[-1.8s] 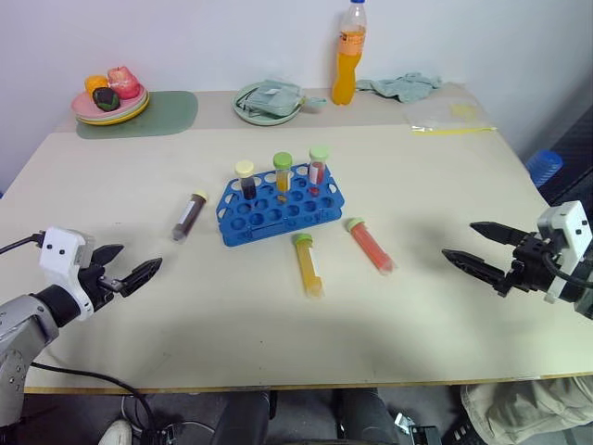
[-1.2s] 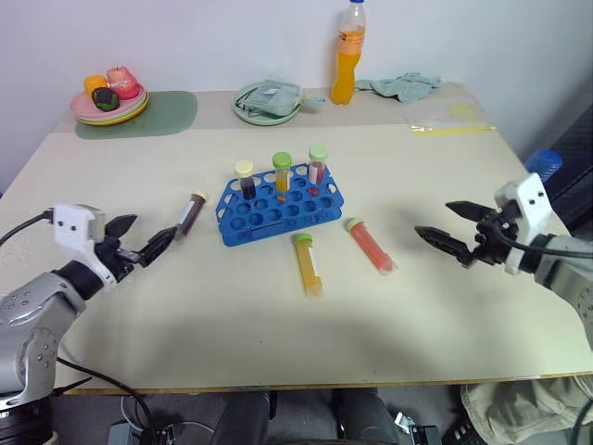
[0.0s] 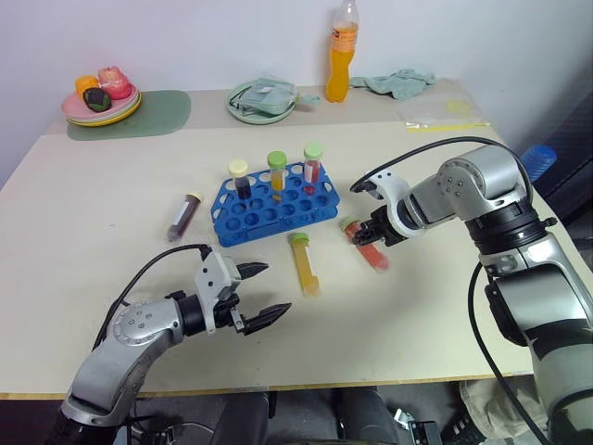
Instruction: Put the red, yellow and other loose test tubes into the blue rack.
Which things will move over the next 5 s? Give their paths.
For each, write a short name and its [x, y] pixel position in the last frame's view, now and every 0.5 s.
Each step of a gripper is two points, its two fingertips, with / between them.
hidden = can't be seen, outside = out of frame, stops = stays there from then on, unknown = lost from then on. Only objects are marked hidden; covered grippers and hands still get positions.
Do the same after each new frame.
red test tube with light green cap: [365, 245] [345, 214] [325, 184] [316, 174] [316, 184] [314, 190] stops
yellow test tube with green cap: [305, 265] [303, 264] [302, 264] [300, 263] [299, 263] [297, 263] [296, 263] [296, 263] [297, 263] [288, 223] [279, 193]
left gripper: [270, 265]/[292, 303] [254, 250]/[279, 282] [238, 234]/[266, 261] [236, 228]/[266, 252] [238, 227]/[268, 252] [231, 230]/[260, 255] [219, 250]/[244, 277] [213, 266]/[235, 296] [216, 271]/[238, 303] [216, 267]/[239, 299] [216, 260]/[240, 290]
right gripper: [355, 241]/[364, 234] [336, 211]/[348, 204] [316, 181]/[332, 174] [307, 170]/[324, 164] [306, 164]/[338, 153] [319, 195]/[354, 182] [309, 233]/[325, 225] [285, 248]/[302, 238] [285, 252]/[297, 235] [281, 219]/[291, 205] [272, 193]/[286, 183]

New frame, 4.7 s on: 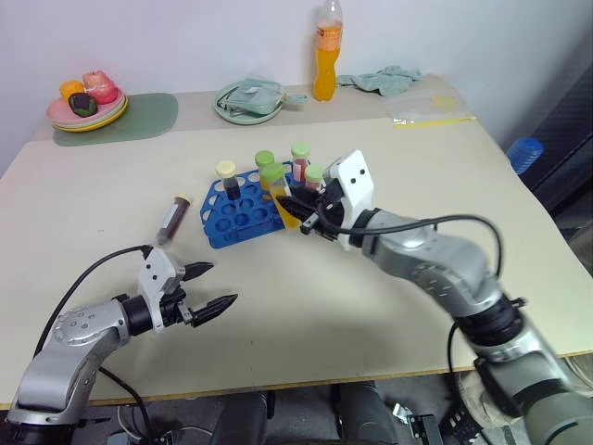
yellow test tube with green cap: [282, 197] [277, 191] [273, 185] [272, 184] [279, 197] [278, 199] [282, 198] [282, 198] [287, 198] stops
dark brown test tube with cream cap: [174, 220] [174, 220] [174, 220] [174, 220] [176, 219] [174, 219] [178, 217] [154, 185] [147, 144] [194, 163] [241, 181]
left gripper: [214, 264]/[238, 295] [217, 257]/[242, 287] [219, 251]/[245, 280] [217, 254]/[243, 283] [172, 212]/[206, 226] [174, 207]/[188, 219] [178, 210]/[185, 223] [152, 180]/[164, 184] [141, 141]/[160, 139] [187, 159]/[205, 159] [233, 176]/[251, 179]
right gripper: [275, 197]/[289, 187] [271, 190]/[284, 181] [266, 183]/[280, 175] [265, 183]/[279, 175] [257, 154]/[294, 127] [280, 221]/[304, 180] [292, 262]/[307, 215] [294, 265]/[311, 220] [299, 264]/[319, 222] stops

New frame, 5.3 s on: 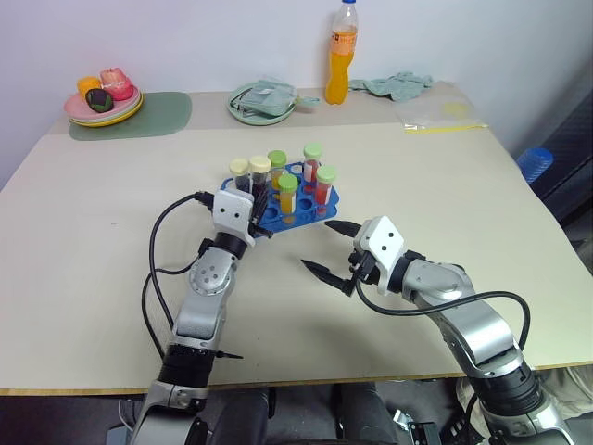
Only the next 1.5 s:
dark brown test tube with cream cap: [259, 188] [256, 195] [253, 202] [250, 208]
left gripper: [251, 183]/[268, 186] [246, 184]/[271, 192] [240, 185]/[275, 197] [233, 185]/[272, 198]

